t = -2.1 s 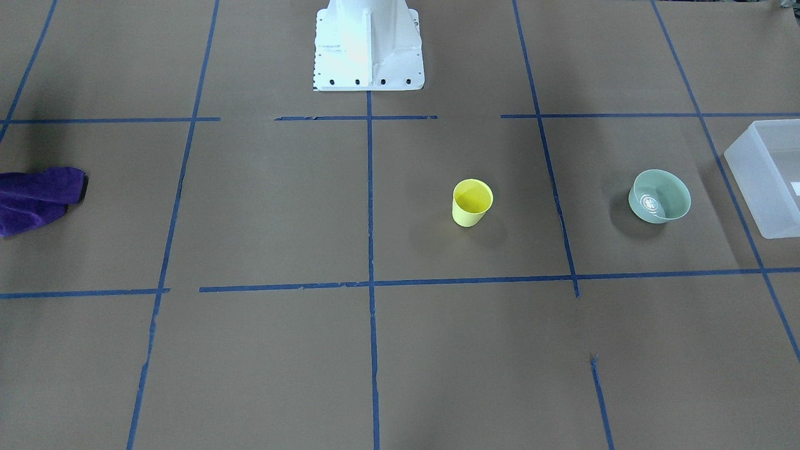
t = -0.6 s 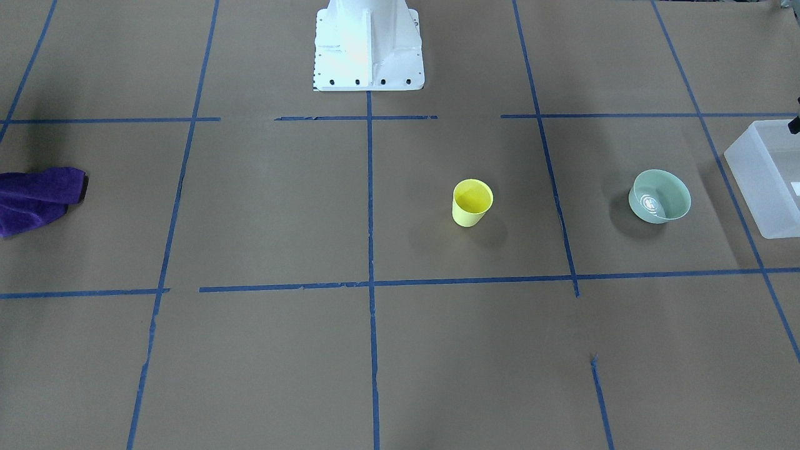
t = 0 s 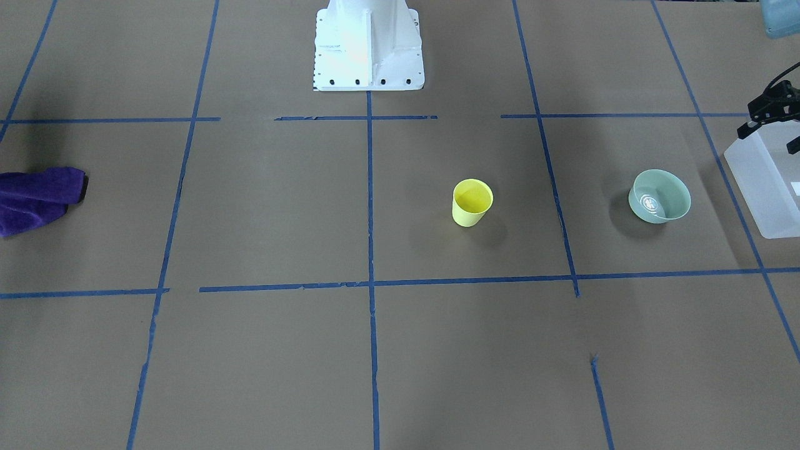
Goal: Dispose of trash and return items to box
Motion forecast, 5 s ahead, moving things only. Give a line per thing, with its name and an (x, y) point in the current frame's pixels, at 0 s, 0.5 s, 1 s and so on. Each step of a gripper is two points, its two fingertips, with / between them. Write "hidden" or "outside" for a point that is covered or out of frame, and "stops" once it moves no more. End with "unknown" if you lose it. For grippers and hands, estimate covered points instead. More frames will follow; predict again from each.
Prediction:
yellow cup: (471, 202) (471, 202) (471, 202) (471, 202) (471, 202) (471, 202) (471, 202) (470, 201) (467, 195) (542, 187) (655, 176)
robot's left gripper: (785, 150)/(740, 136) (690, 155)/(651, 144) (569, 149)/(532, 146) (512, 171)/(471, 178) (510, 181)/(469, 187) (510, 194)/(472, 199) (504, 201)/(470, 205) (497, 200)/(467, 204) (480, 201)/(478, 201) (501, 187)/(499, 187) (629, 176)/(627, 176)

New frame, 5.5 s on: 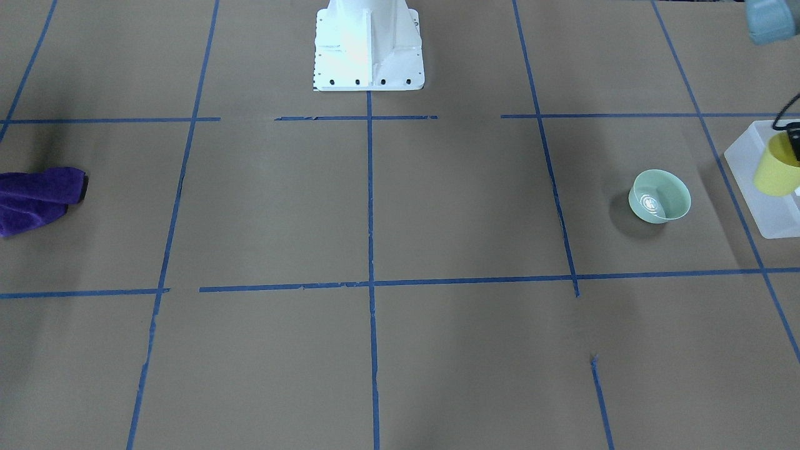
yellow cup: (779, 165) hidden hidden hidden (796, 168) stops
robot's left gripper: (798, 179)/(796, 179) outside outside outside outside outside outside outside outside stops
robot's right gripper: outside outside outside outside outside outside outside (6, 184)/outside (20, 176)/outside (32, 182)/outside (30, 198)/(11, 200)

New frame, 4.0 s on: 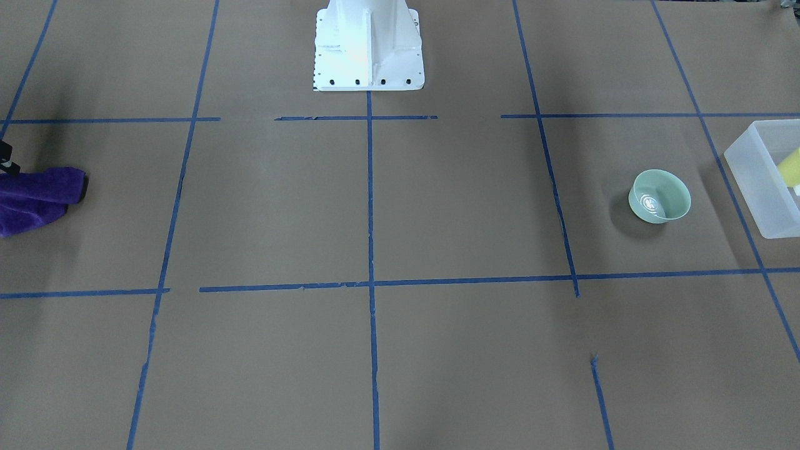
robot's left gripper: outside outside outside outside (777, 162)/(733, 149) (741, 168)/(700, 160) (717, 172)/(676, 168) (700, 173)/(659, 172) (666, 180)/(627, 181) (654, 194)/(616, 195) (647, 203)/(619, 202)
robot's right gripper: (20, 175)/outside (33, 183)/outside (29, 199)/(12, 200) (14, 193)/(10, 194) outside outside outside outside outside outside outside

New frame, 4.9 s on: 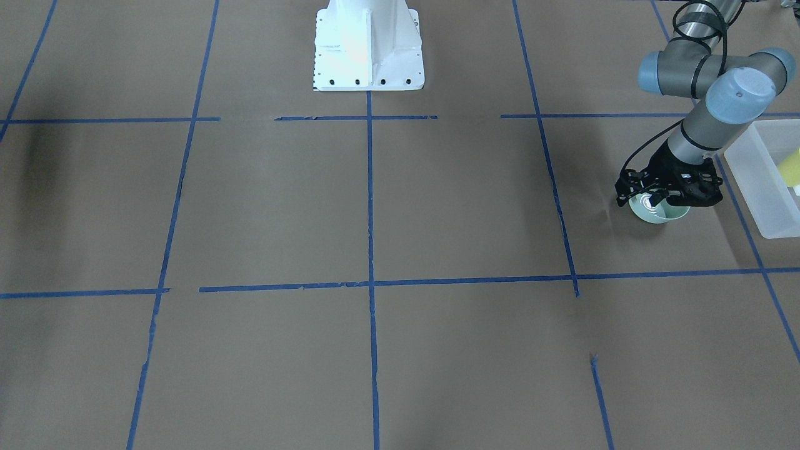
robot's left gripper: (651, 201)/(617, 201) (634, 204)/(630, 204) (639, 185)/(637, 185) outside outside outside outside outside outside outside/(790, 144) (771, 149)/(724, 140)

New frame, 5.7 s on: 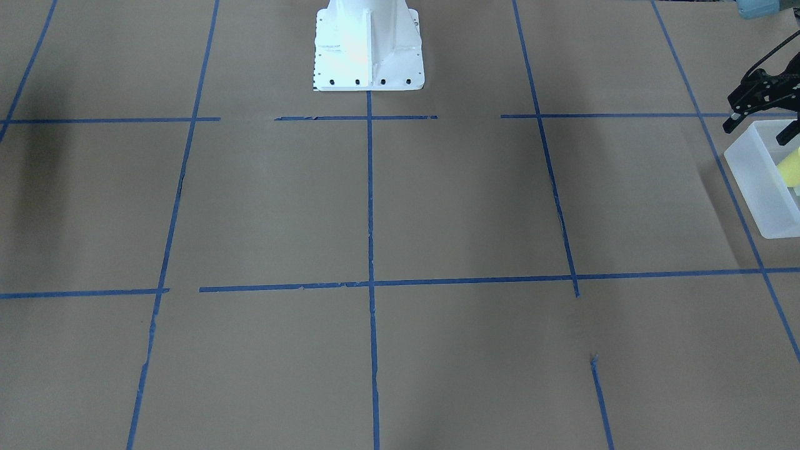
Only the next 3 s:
robot's left gripper: (776, 143)/(727, 132) outside/(779, 115) outside outside outside outside outside

